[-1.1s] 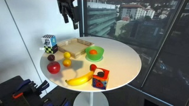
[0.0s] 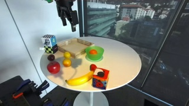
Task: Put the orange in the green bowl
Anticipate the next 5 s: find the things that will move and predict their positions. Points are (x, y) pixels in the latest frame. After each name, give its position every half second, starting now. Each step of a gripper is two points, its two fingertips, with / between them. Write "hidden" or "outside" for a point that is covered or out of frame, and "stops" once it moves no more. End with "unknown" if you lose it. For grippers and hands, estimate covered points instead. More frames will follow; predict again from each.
gripper: (73, 32)/(65, 26) (71, 38)/(63, 33) (71, 44)/(63, 40) (72, 44)/(63, 41) (71, 52)/(62, 48) (73, 56)/(64, 53) (73, 58)/(64, 55) (73, 60)/(65, 57) (73, 62)/(65, 58) (72, 63)/(67, 61) (71, 63)/(65, 61)

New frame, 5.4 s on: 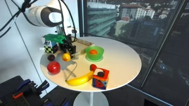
yellow-orange round fruit: (66, 57) (71, 52) (78, 49) (84, 49) (90, 53) (93, 55) stops
gripper: (72, 58)/(66, 56) (77, 53)/(71, 51) (83, 49)/(78, 47) (90, 49)/(85, 47) (95, 48)/(90, 45) (96, 48)/(90, 44) (88, 49)/(82, 45) (83, 47)/(75, 43) (73, 44)/(65, 40) (68, 40)/(60, 37) (68, 37)/(59, 34)

